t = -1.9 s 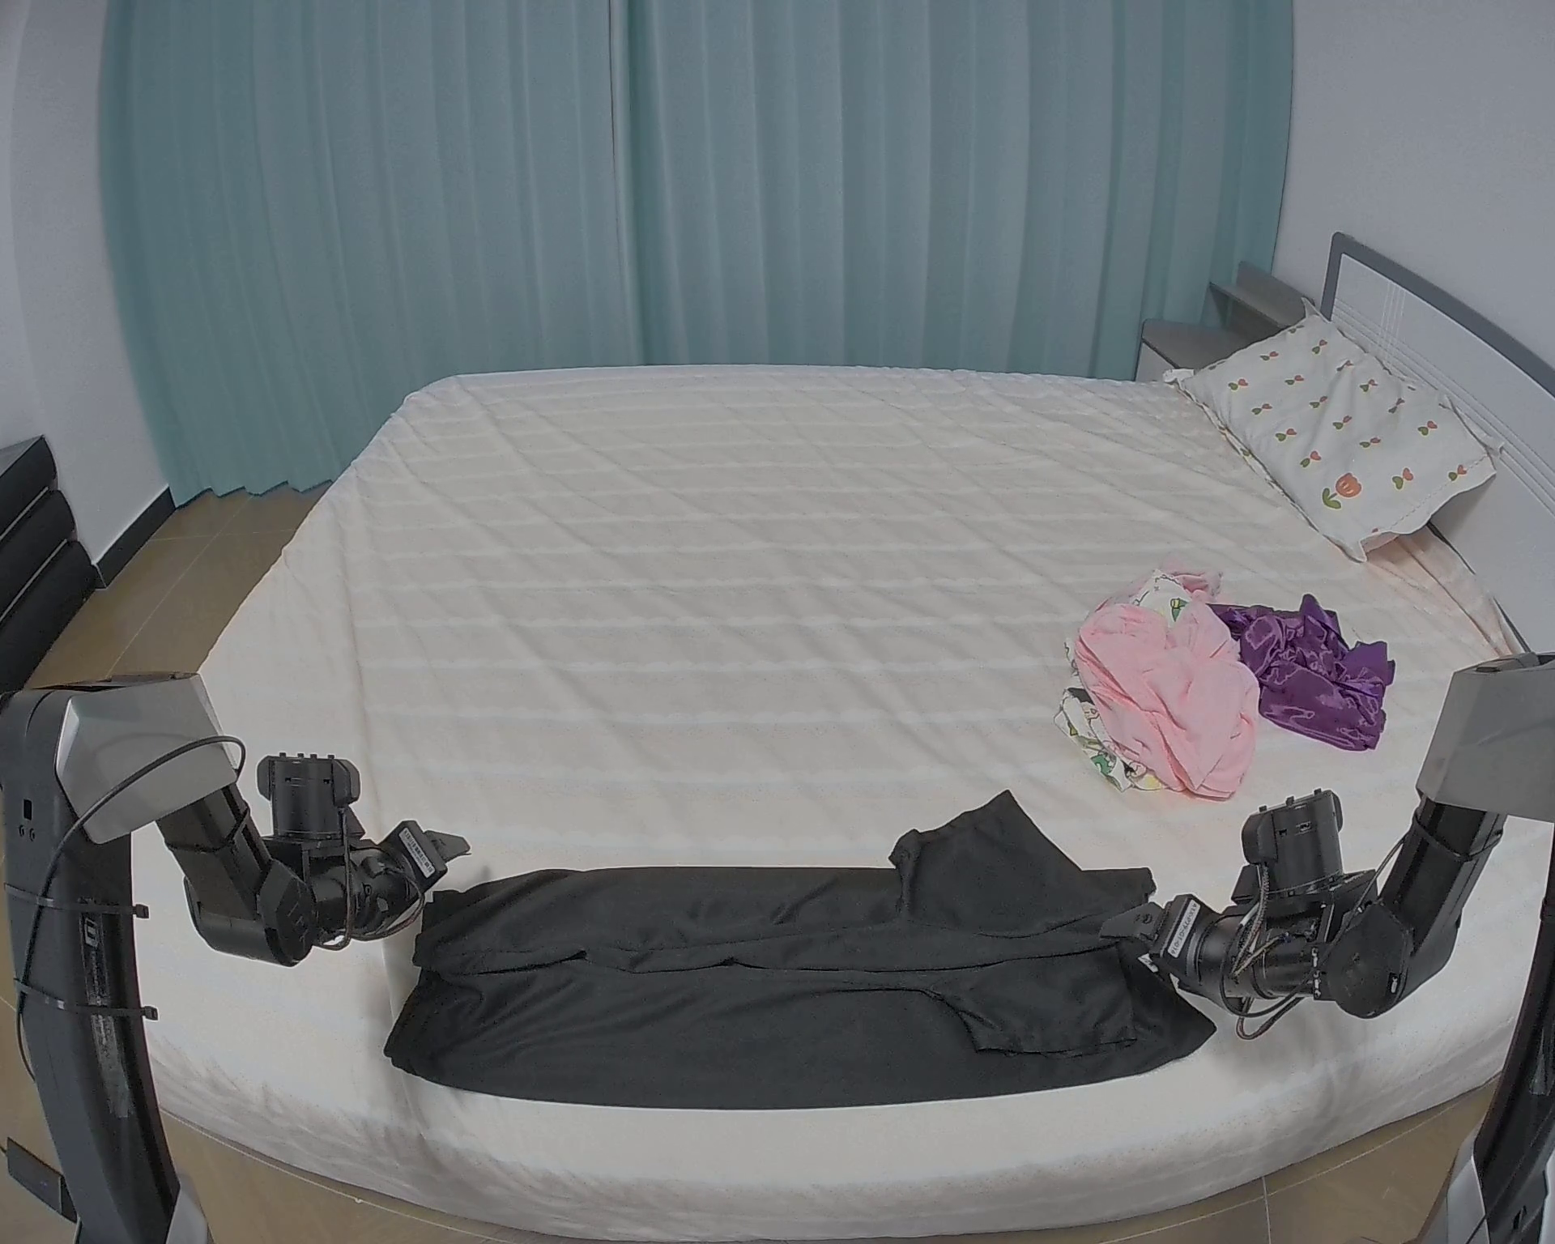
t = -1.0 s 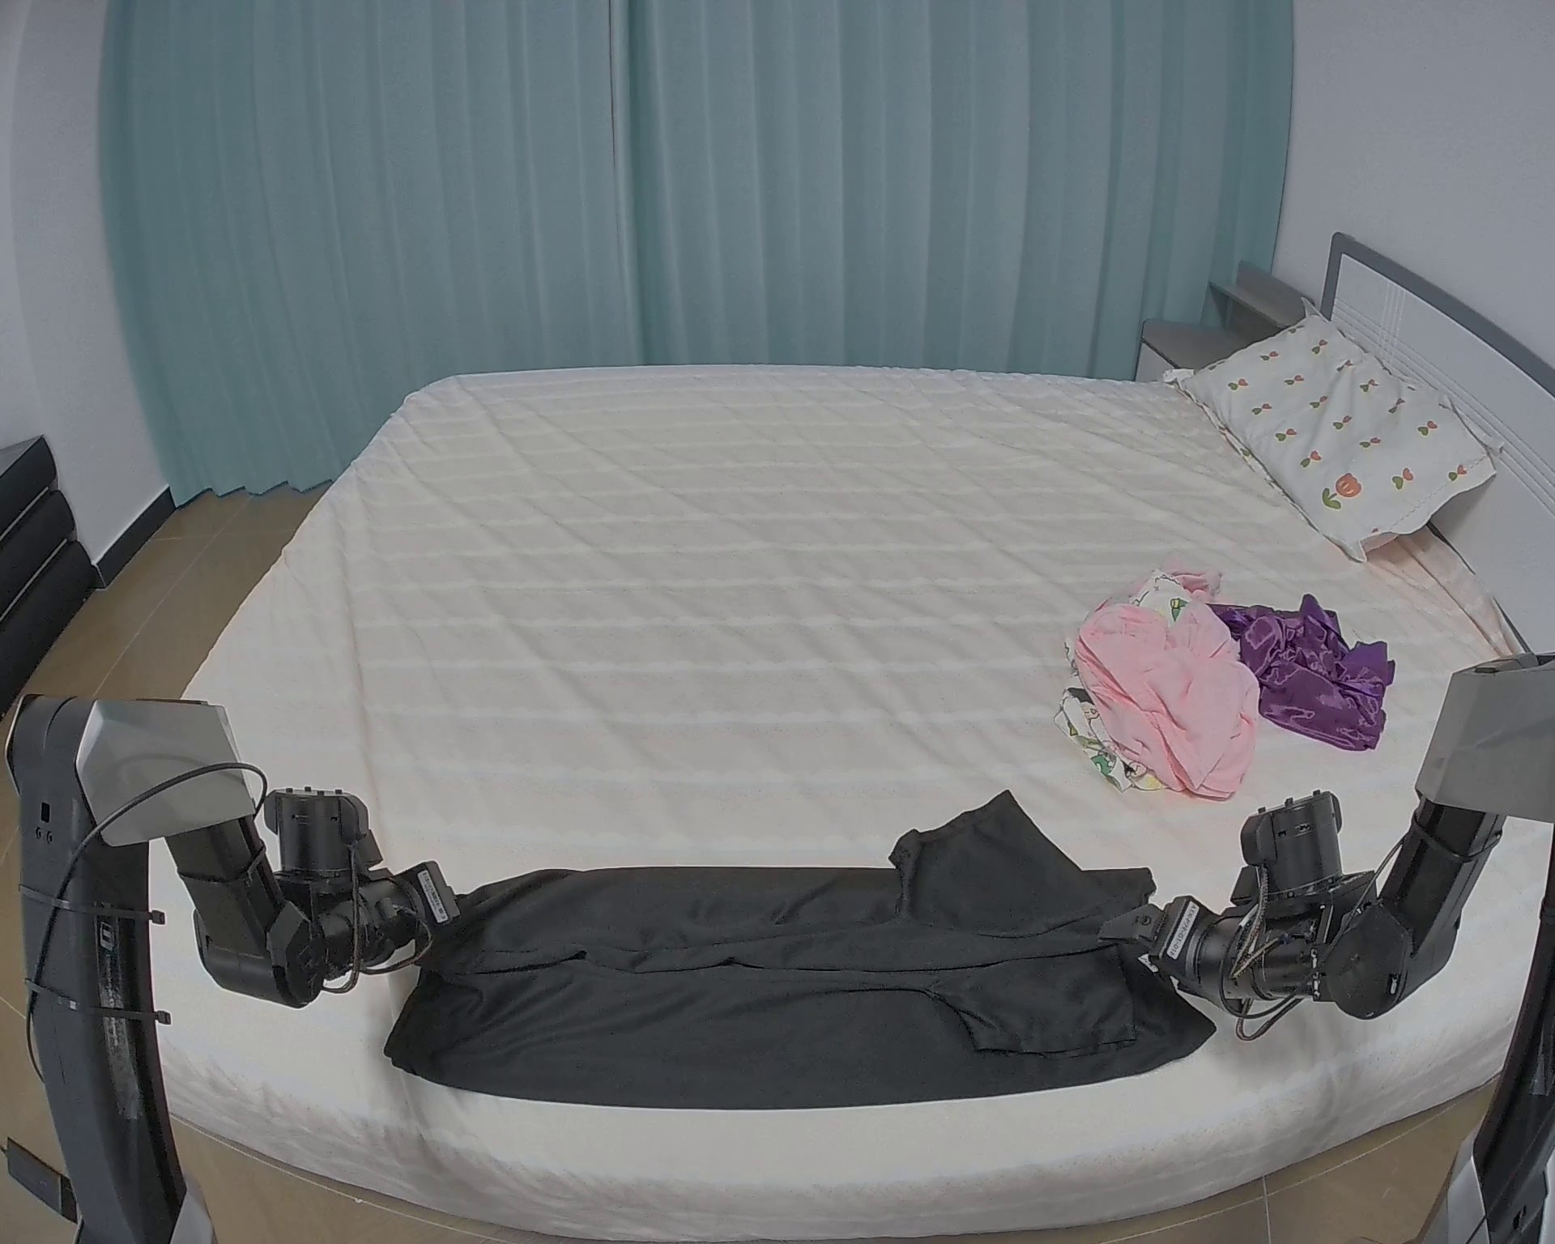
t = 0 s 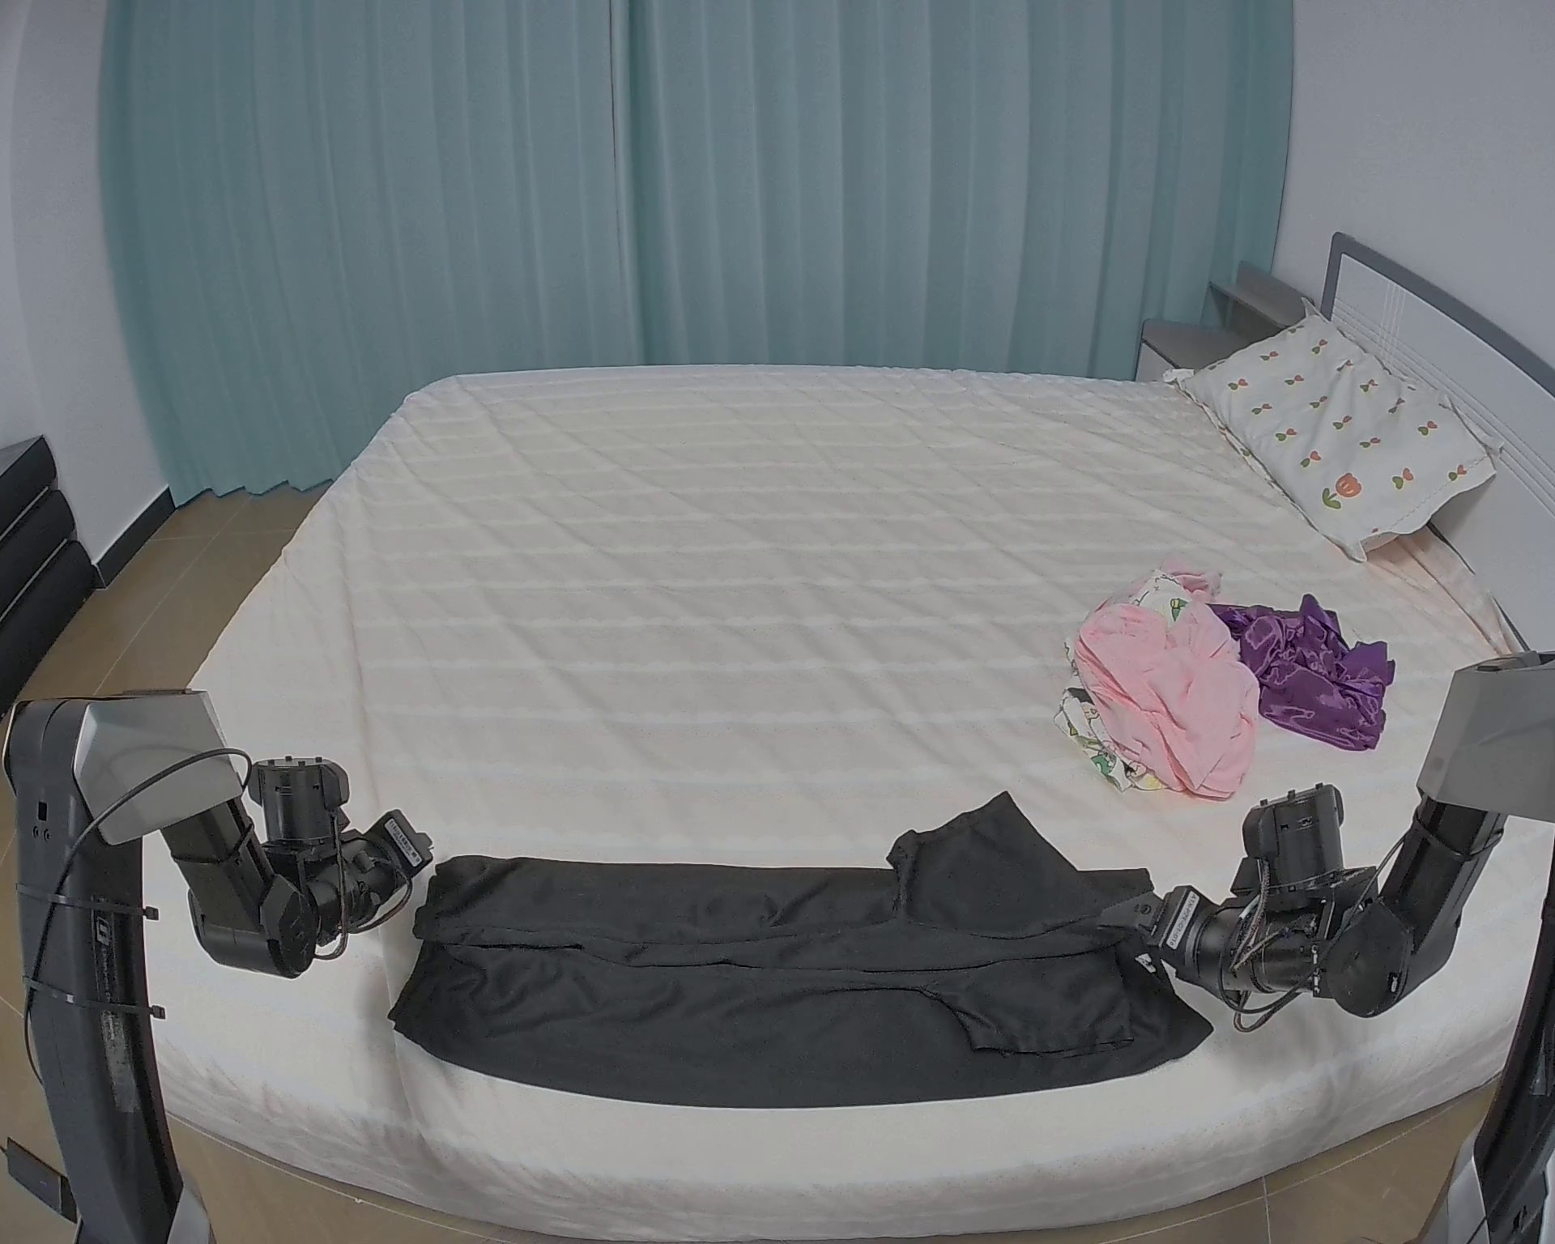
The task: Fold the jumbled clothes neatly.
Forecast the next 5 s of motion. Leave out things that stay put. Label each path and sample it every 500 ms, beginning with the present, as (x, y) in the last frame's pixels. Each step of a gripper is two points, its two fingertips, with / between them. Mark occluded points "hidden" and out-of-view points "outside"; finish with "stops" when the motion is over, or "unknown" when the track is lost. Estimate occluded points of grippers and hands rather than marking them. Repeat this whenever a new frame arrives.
robot's left gripper: (409, 859)/(433, 837) (392, 881)/(447, 817) (390, 883)/(444, 817) (390, 883)/(444, 817) (390, 883)/(444, 818) (390, 883)/(444, 818) (390, 883)/(444, 817) (390, 883)/(444, 818) (406, 869)/(462, 805) (406, 914)/(476, 863) (383, 944)/(464, 894)
robot's right gripper: (1106, 911)/(1179, 963) (1080, 831)/(1155, 879) (1014, 868)/(1091, 897) (1078, 923)/(1083, 924) (1084, 955)/(1108, 962) (1048, 862)/(1127, 898) (1075, 909)/(1079, 911) (1082, 946)/(1106, 954) (1100, 888)/(1179, 927) (1123, 898)/(1199, 940) (1117, 919)/(1190, 967)

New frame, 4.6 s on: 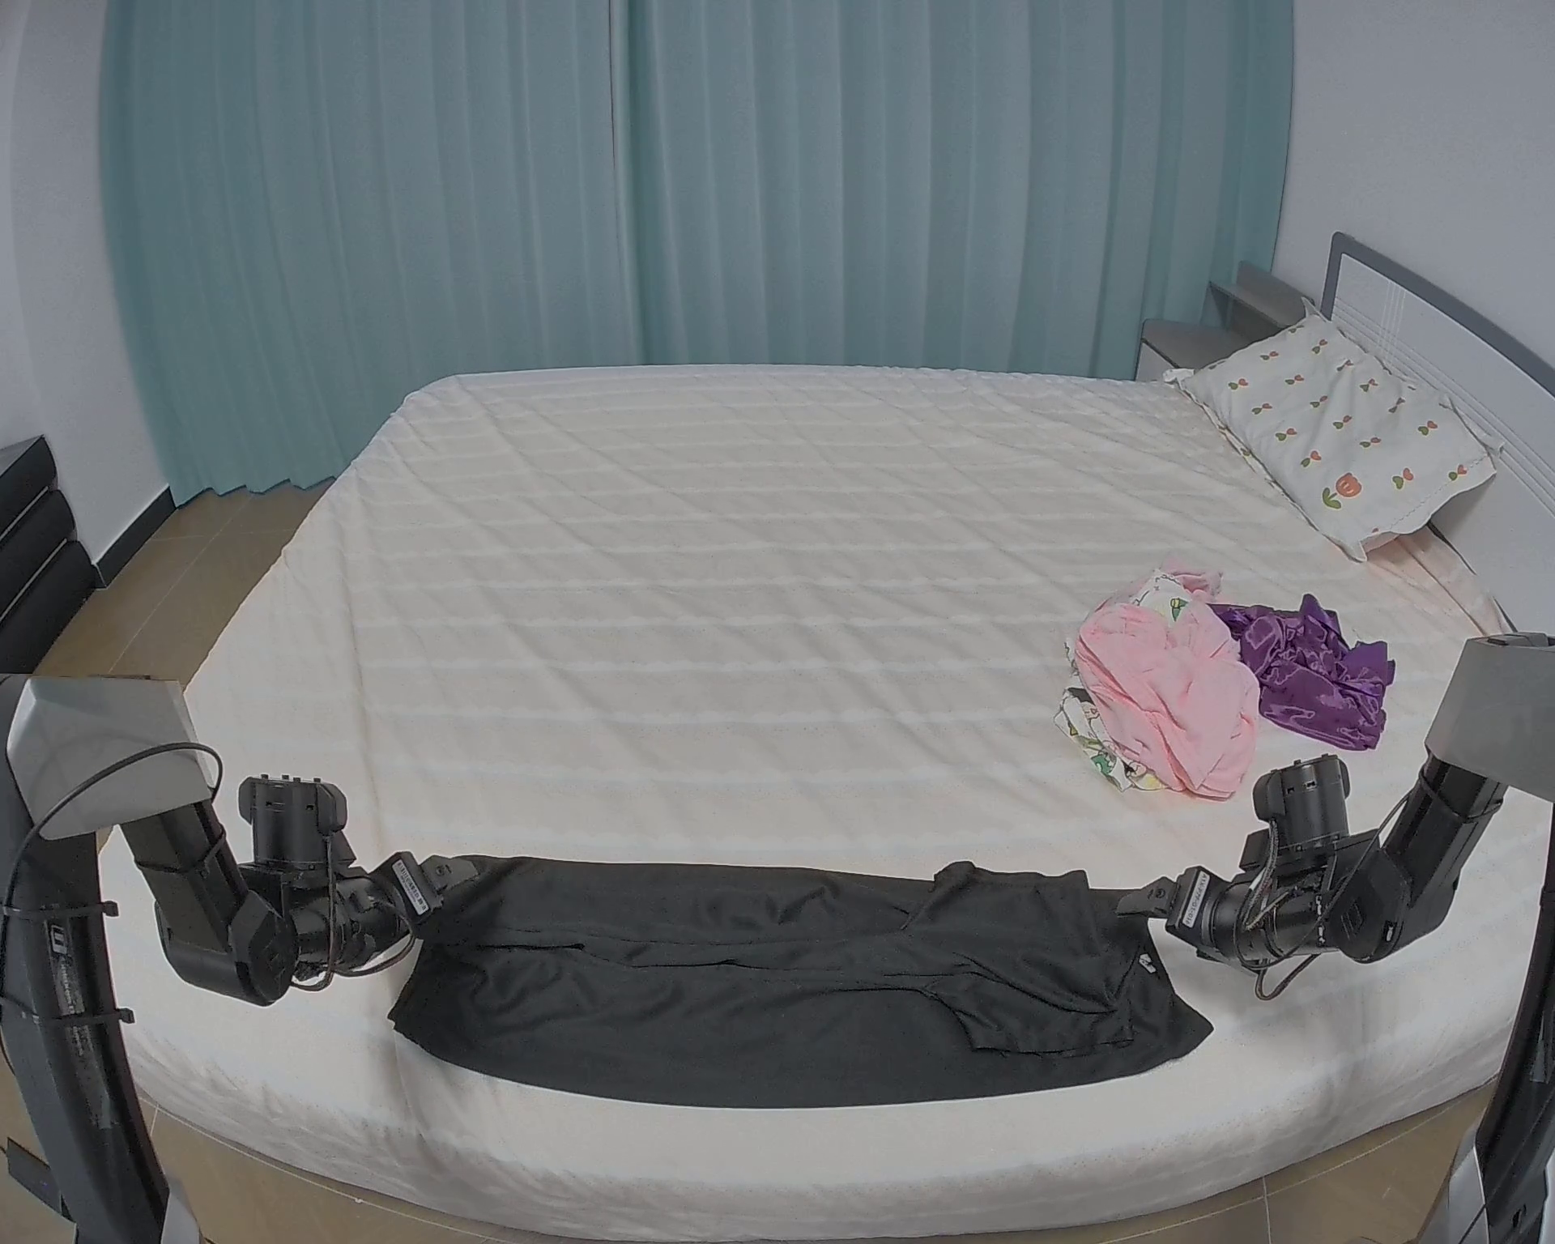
black T-shirt: (797, 977) (797, 977) (797, 977) (796, 976) (794, 974) (794, 974) (794, 974) (794, 974) (795, 966) (796, 942) (795, 955)
robot's left gripper: (399, 929)/(471, 877) (392, 948)/(473, 898) (435, 925)/(451, 913) (435, 860)/(439, 856) (436, 855)/(440, 851) (436, 855)/(440, 850) (436, 854)/(440, 850) (436, 855)/(440, 850) (433, 847)/(437, 842) (423, 782)/(426, 777) (425, 847)/(429, 842)
robot's right gripper: (1124, 907)/(1200, 949) (1115, 922)/(1189, 972) (1100, 926)/(1173, 979) (1063, 927)/(1141, 981) (1049, 932)/(1131, 984) (1029, 937)/(1114, 990) (1030, 945)/(1118, 995) (1075, 968)/(1081, 971) (1095, 898)/(1100, 902) (1101, 738)/(1106, 741) (1116, 856)/(1122, 858)

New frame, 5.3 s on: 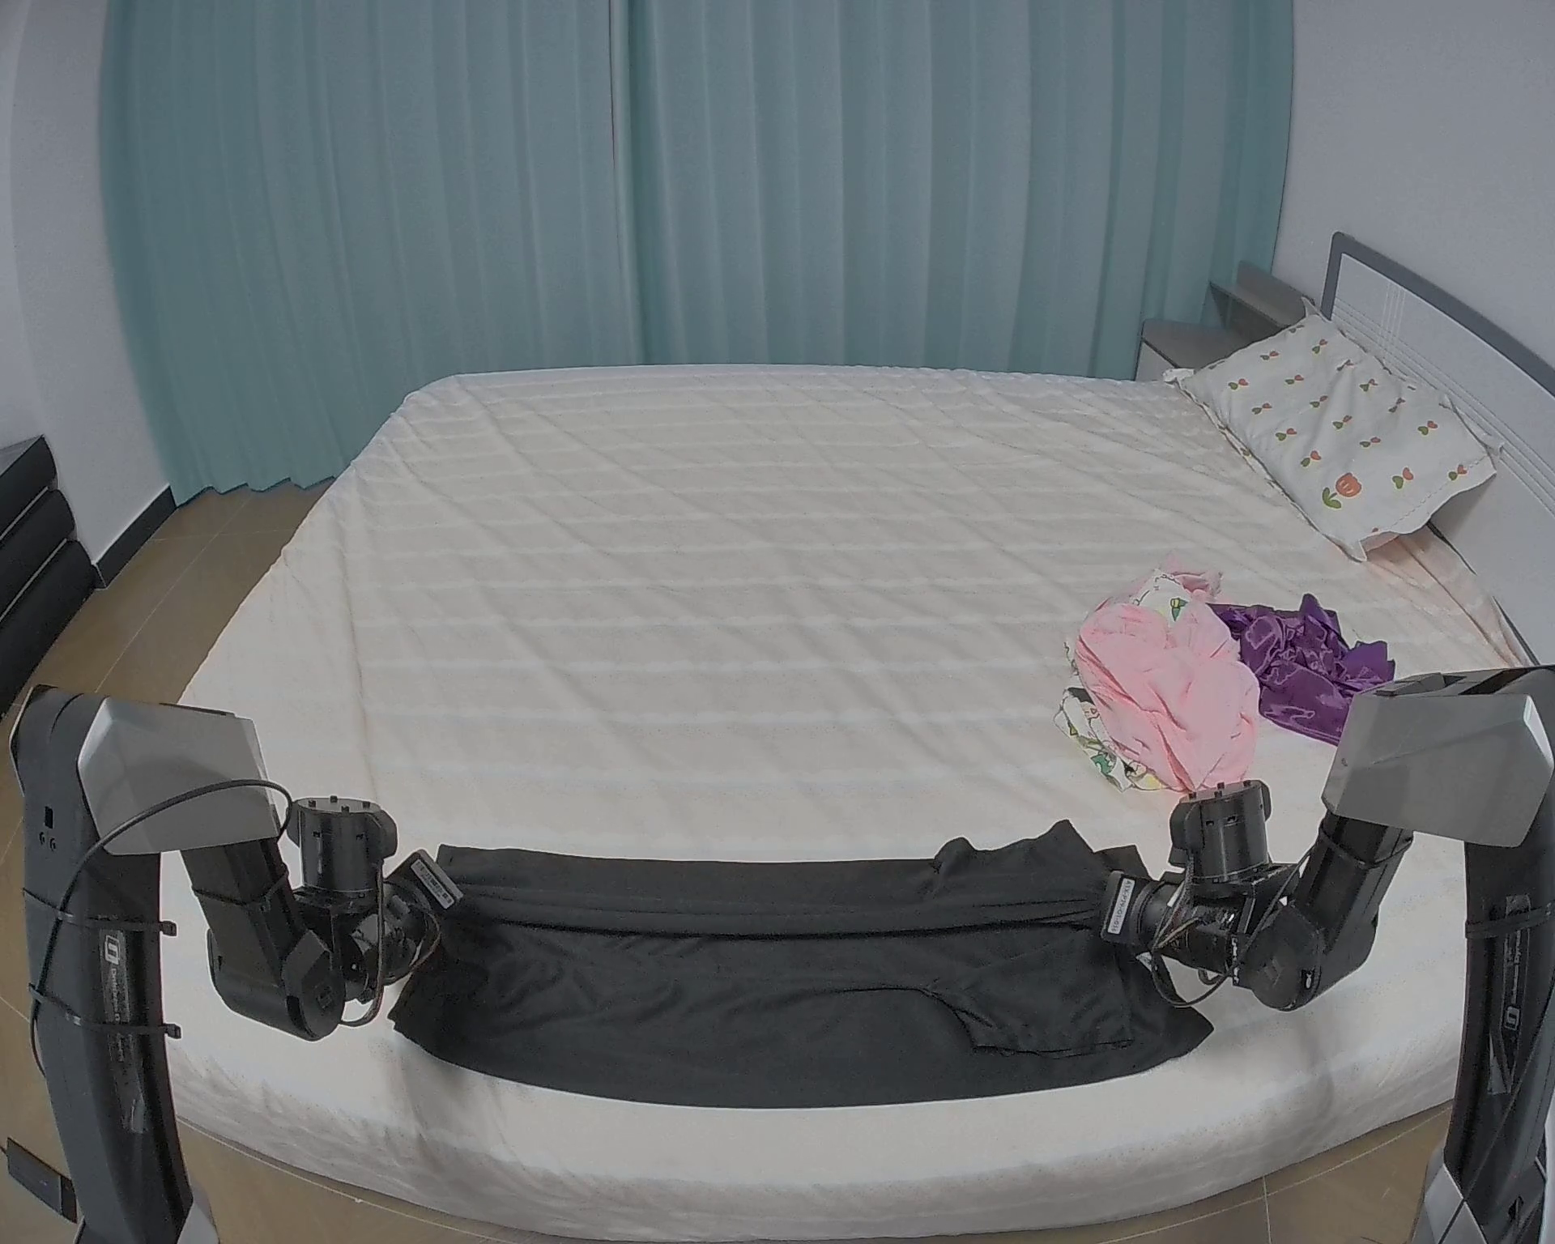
robot's left gripper: (430, 894)/(434, 890) (409, 945)/(466, 909) (391, 957)/(459, 896) (388, 970)/(451, 901) (386, 972)/(450, 903) (387, 973)/(450, 904) (388, 977)/(451, 908) (388, 982)/(452, 914) (406, 926)/(482, 875) (421, 919)/(505, 895) (430, 926)/(515, 904)
robot's right gripper: (1115, 900)/(1121, 901) (1075, 919)/(1141, 930) (1083, 920)/(1163, 962) (1074, 965)/(1154, 1011) (1076, 958)/(1159, 1000) (1059, 990)/(1149, 1020) (1107, 1029)/(1114, 1031) (1105, 1008)/(1135, 1018) (1081, 951)/(1159, 989) stops

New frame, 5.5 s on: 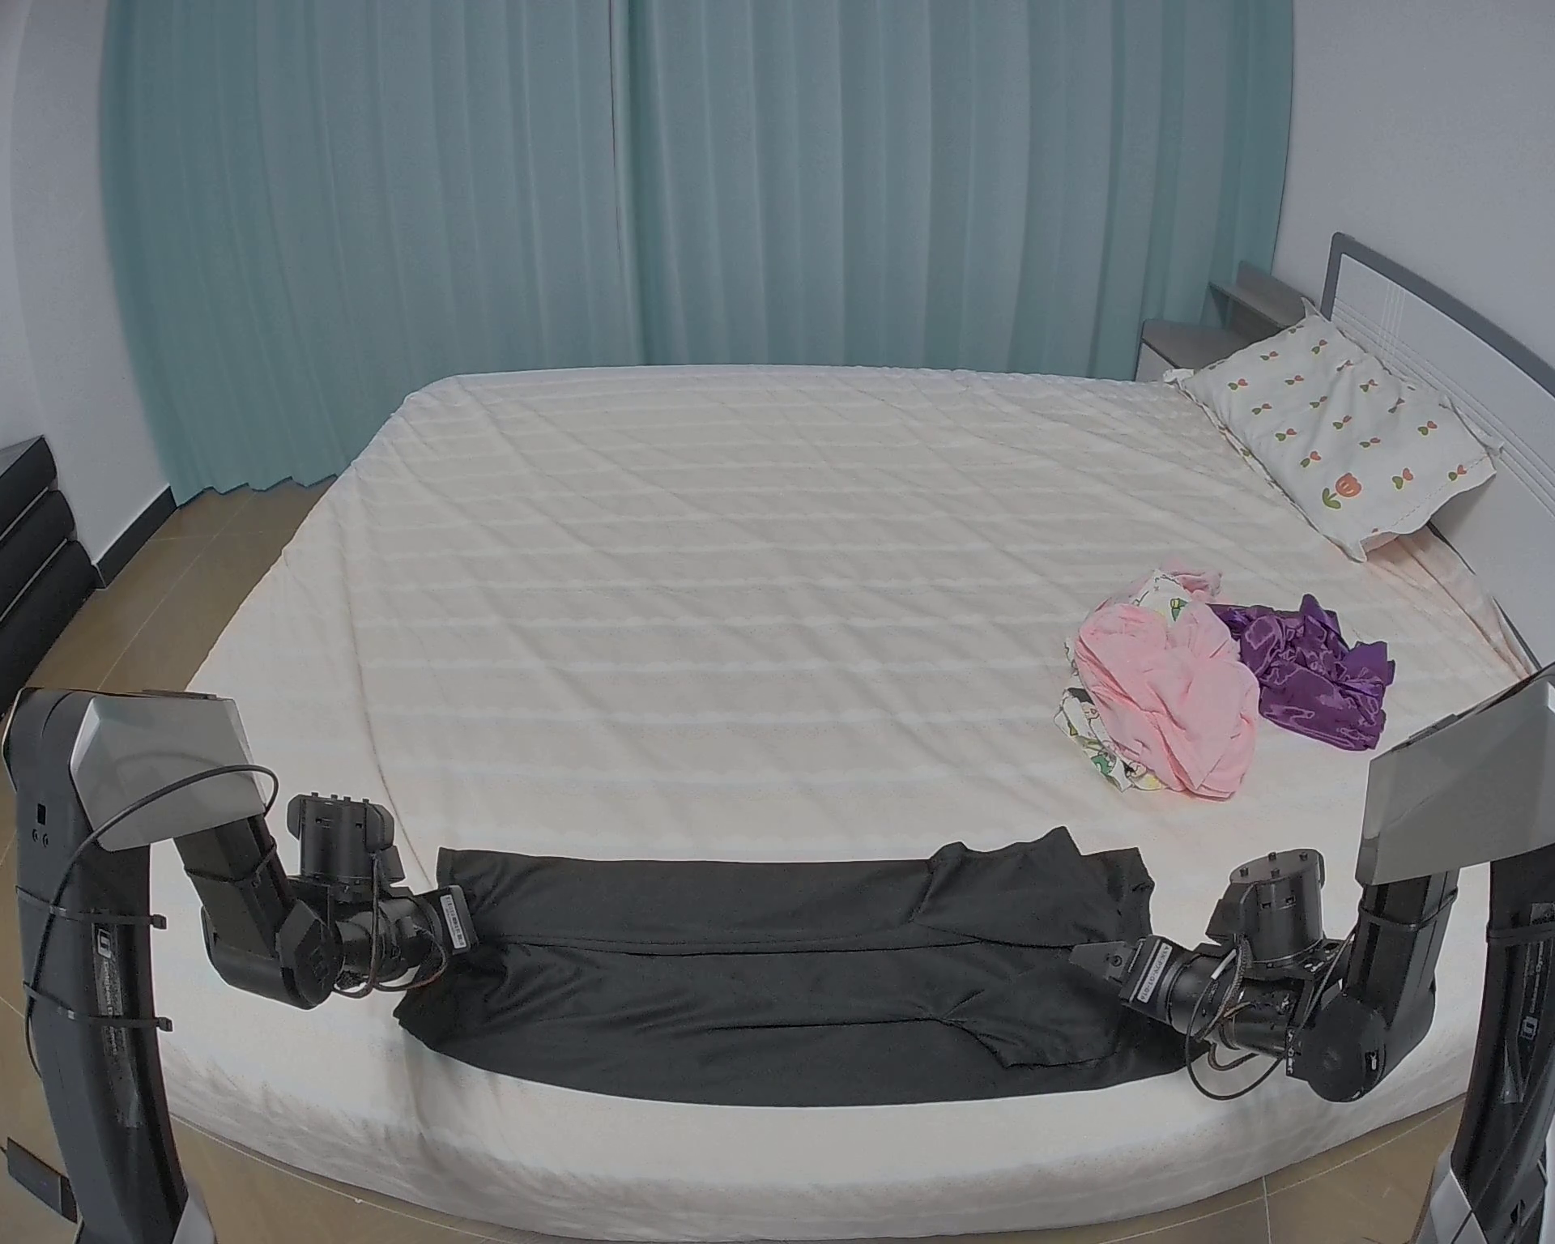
black T-shirt: (797, 972) (760, 973) (740, 973) (763, 972) (750, 976) (686, 981) (621, 987) (588, 994) (587, 973) (586, 952) (630, 950)
robot's left gripper: (459, 920)/(465, 918) (388, 883)/(394, 881) (373, 864)/(380, 862) (476, 878)/(484, 875) (564, 895)/(572, 893) (618, 872)/(627, 869) (648, 873)/(657, 870) (614, 908)/(703, 867) (578, 913)/(677, 840) (509, 933)/(589, 843) (476, 926)/(535, 828)
robot's right gripper: (1079, 951)/(1157, 988) (1087, 939)/(1163, 980) (1098, 917)/(1171, 962) (1109, 894)/(1179, 941) (1115, 885)/(1185, 934) (1114, 888)/(1184, 936) (1112, 891)/(1182, 939) (1109, 896)/(1180, 944) (1106, 902)/(1177, 949) (1097, 913)/(1170, 958) (1033, 919)/(1119, 954)

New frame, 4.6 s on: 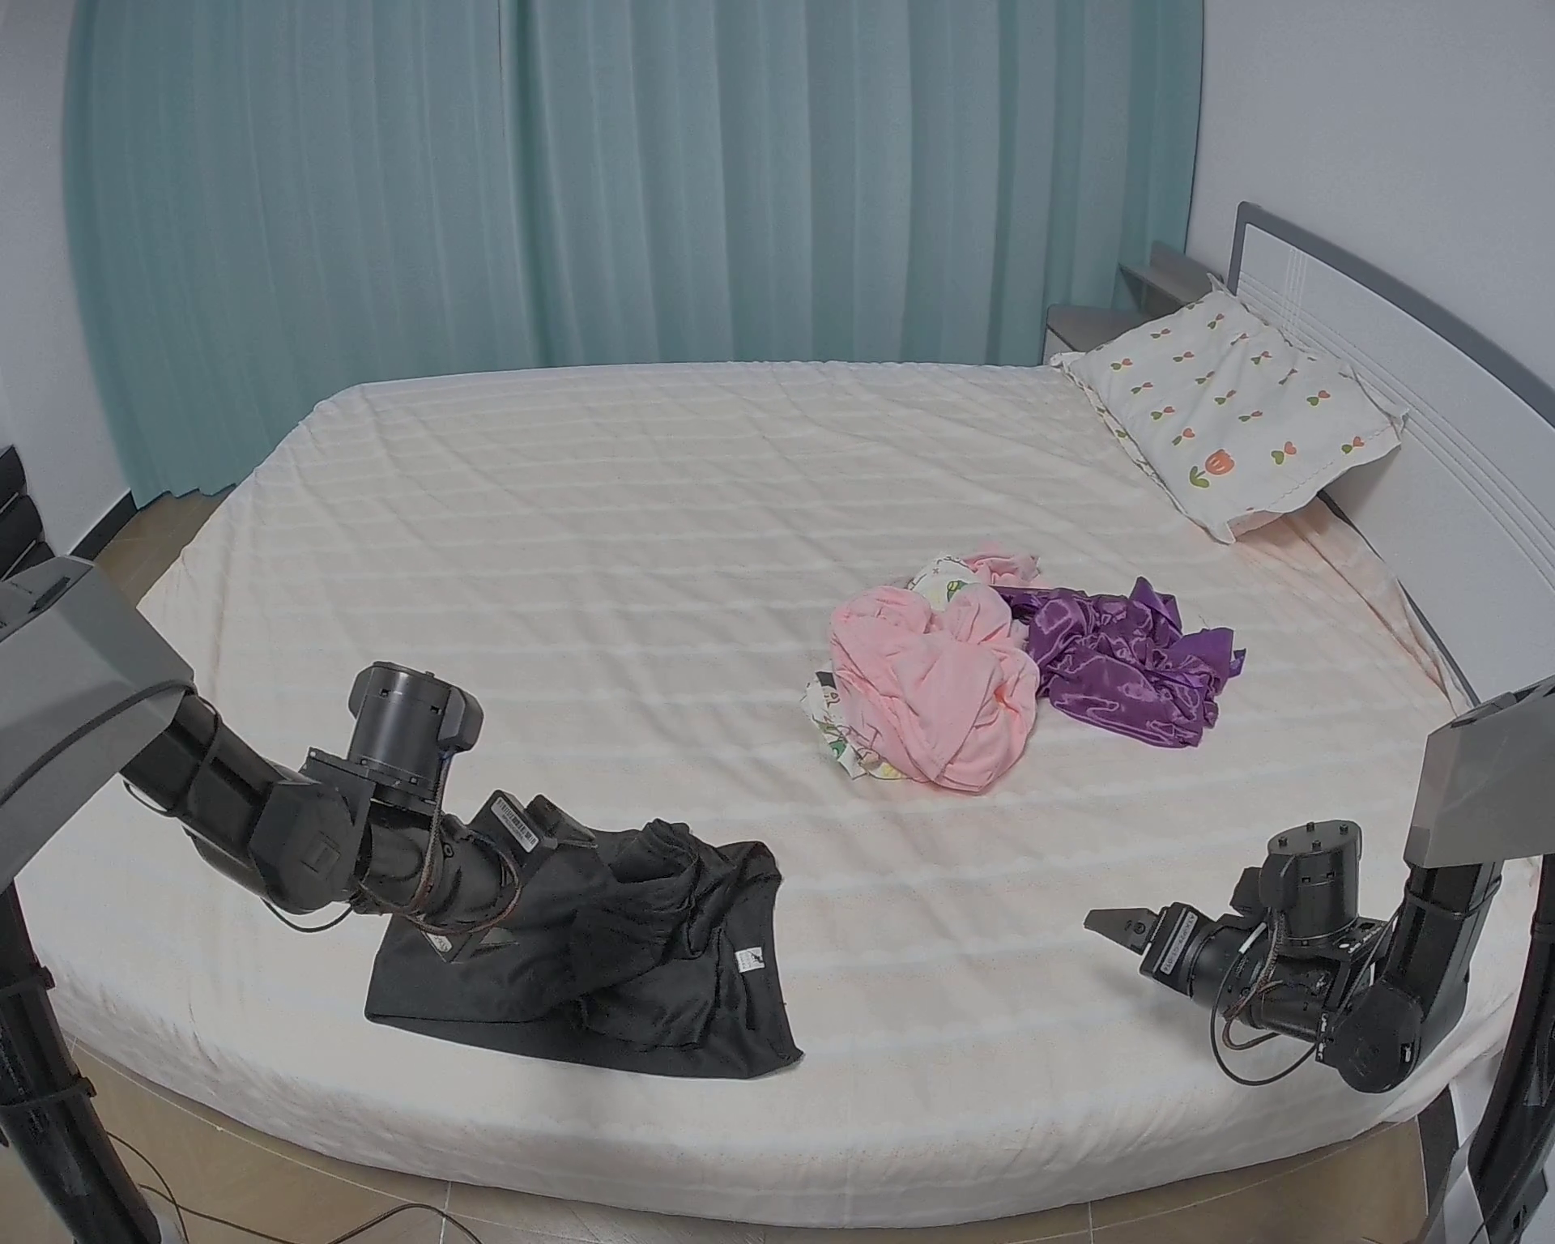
black T-shirt: (586, 948) (641, 950) (746, 950) (853, 950) (863, 957) stops
robot's left gripper: (512, 936)/(587, 842) (464, 931)/(521, 833) (435, 944)/(484, 845) (432, 955)/(480, 858) stops
robot's right gripper: (1090, 917)/(1164, 960) (1012, 925)/(1101, 957) (883, 913)/(989, 935) (869, 918)/(981, 920) (908, 938)/(1020, 924) (1020, 982)/(1130, 966) (1053, 1012)/(1161, 999) (1010, 973)/(1112, 975) (974, 981)/(1070, 985) (1052, 993)/(1057, 993) (1071, 1026)/(1080, 1026)

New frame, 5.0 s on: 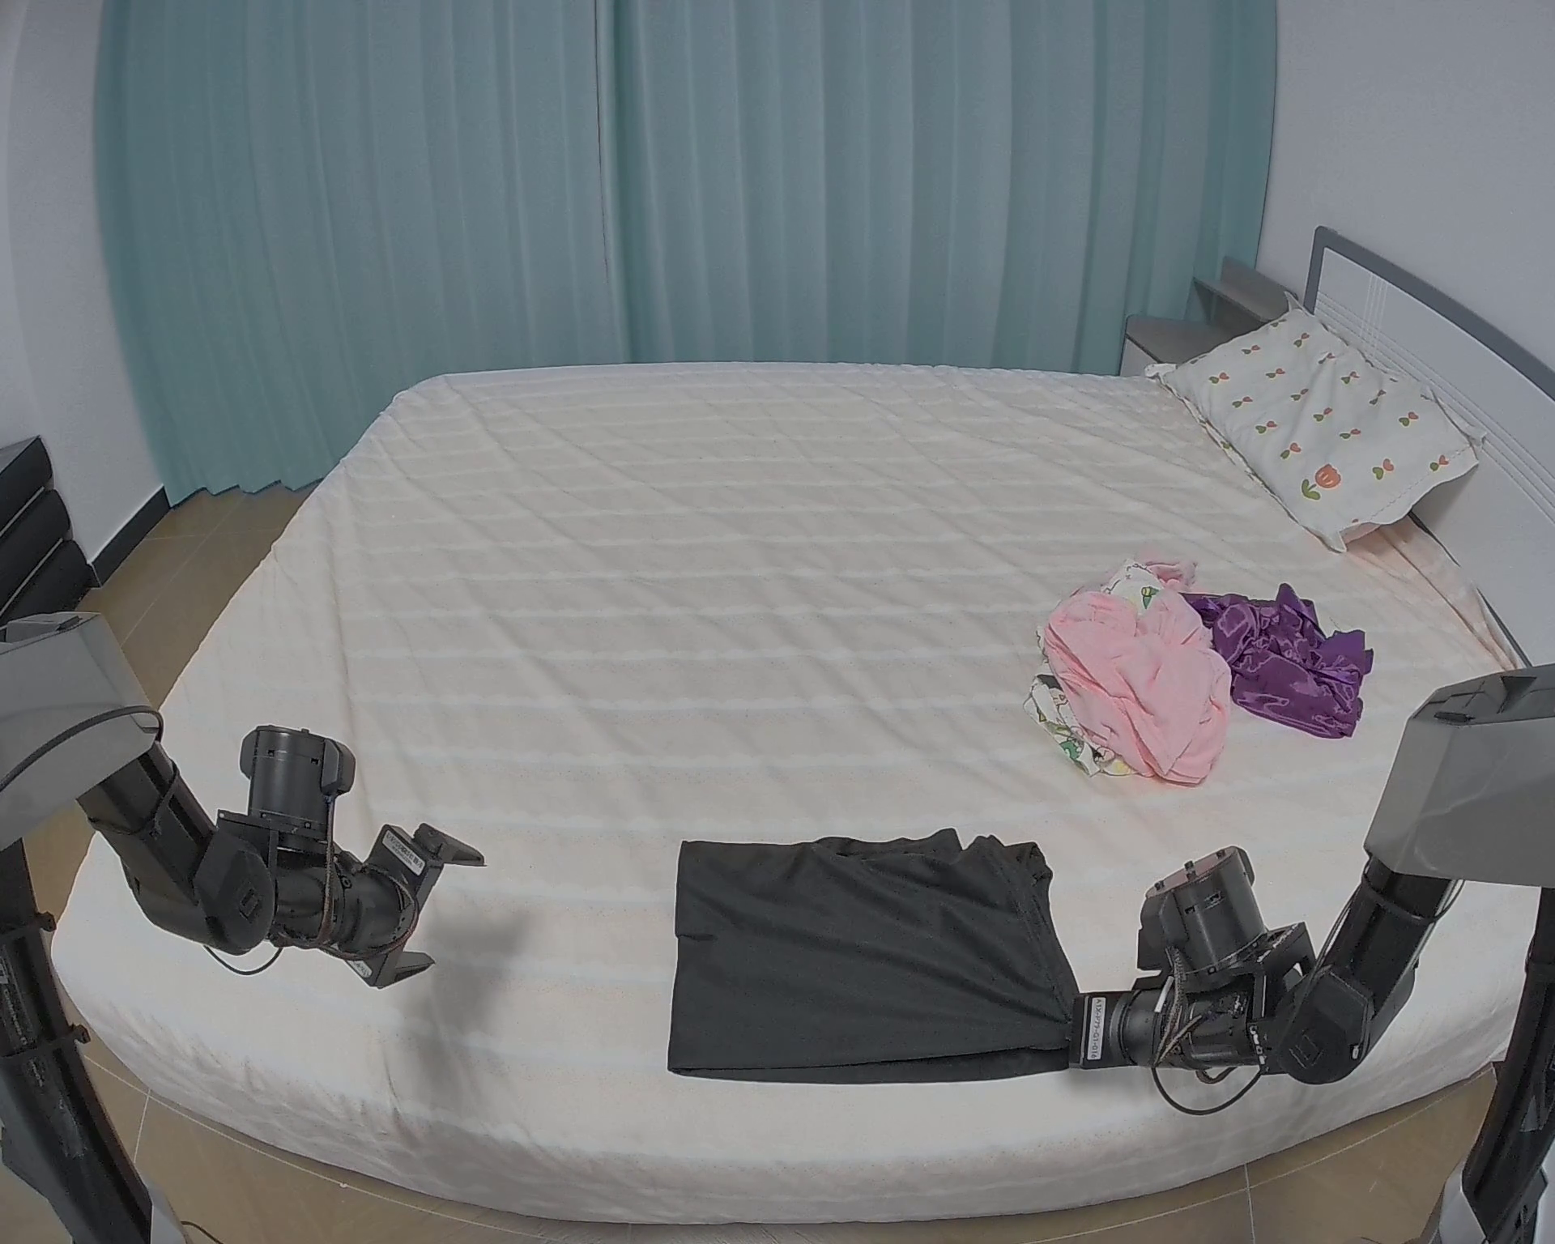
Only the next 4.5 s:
robot's right gripper: (1071, 1026)/(1080, 1026) (1001, 932)/(1101, 945) (944, 807)/(1034, 839) (985, 843)/(991, 845) (1031, 830)/(1035, 833) (1038, 831)/(1043, 834) (1019, 824)/(1095, 874) (1013, 952)/(1099, 979) (1020, 994)/(1078, 1005) (1072, 1015)/(1077, 1016)

